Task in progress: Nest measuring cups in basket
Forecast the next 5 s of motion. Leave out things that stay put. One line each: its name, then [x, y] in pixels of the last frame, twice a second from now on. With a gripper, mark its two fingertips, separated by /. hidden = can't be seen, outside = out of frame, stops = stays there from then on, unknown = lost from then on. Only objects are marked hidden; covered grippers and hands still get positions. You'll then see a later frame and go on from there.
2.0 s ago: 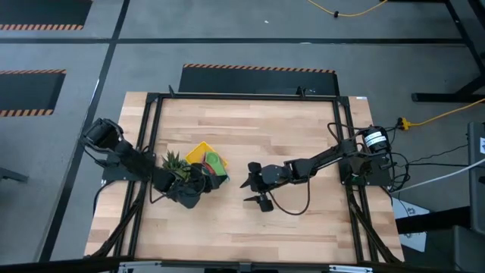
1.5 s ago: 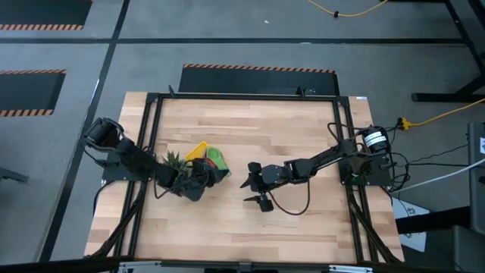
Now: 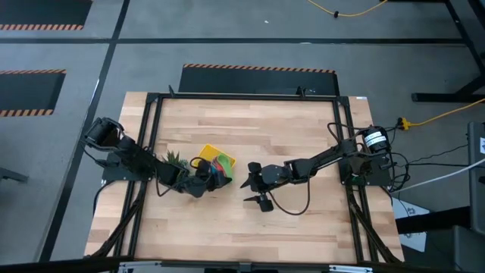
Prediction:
robot's left gripper: [229, 181]/[232, 180] [228, 188]/[231, 187] [224, 200]/[227, 199] [225, 219]/[227, 220] [235, 204]/[235, 206] [226, 188]/[225, 192] [207, 175]/[208, 179] [210, 191]/[212, 196] [215, 193]/[216, 198] [217, 189]/[218, 194] [217, 188]/[219, 193]
robot's right gripper: [244, 200]/[240, 188] [244, 200]/[240, 188] [244, 200]/[240, 188] [244, 200]/[240, 188] [237, 185]/[235, 173] [233, 170]/[231, 158] [236, 151]/[236, 140] [237, 150]/[238, 139] [238, 151]/[239, 140] [237, 158]/[238, 147] [236, 174]/[236, 163]

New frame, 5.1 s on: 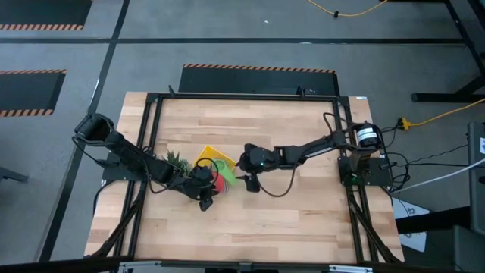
robot's left gripper: [217, 188]/[219, 193] [218, 187]/[220, 192] [218, 187]/[220, 192] [218, 188]/[220, 192] [219, 188]/[220, 192] [219, 185]/[219, 190] [201, 145]/[201, 153] [180, 130]/[181, 137] [177, 134]/[177, 141] [178, 140]/[178, 146] [183, 142]/[184, 148]
robot's right gripper: [236, 177]/[235, 166] [232, 184]/[231, 172] [233, 175]/[233, 162] [233, 176]/[233, 164] [228, 183]/[228, 172] [237, 180]/[235, 167] [267, 161]/[264, 146] [308, 152]/[303, 136] [328, 150]/[323, 133] [341, 147]/[337, 130] [348, 146]/[343, 130]

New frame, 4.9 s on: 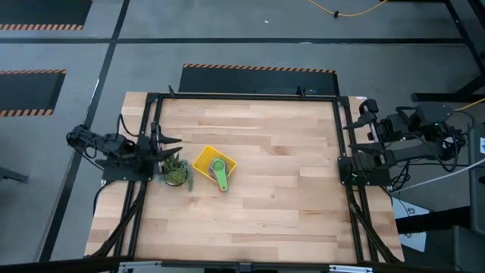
robot's left gripper: [182, 141]/[182, 147] [184, 134]/[186, 140] [183, 124]/[186, 130] [192, 141]/[193, 147] stops
robot's right gripper: [347, 147]/[343, 130] [348, 146]/[343, 130] [347, 148]/[342, 131] [346, 148]/[342, 132] [343, 151]/[338, 135] [328, 144]/[328, 130] [326, 148]/[326, 135] [326, 151]/[325, 138] [312, 156]/[311, 143] [308, 155]/[308, 142] [307, 158]/[307, 145]

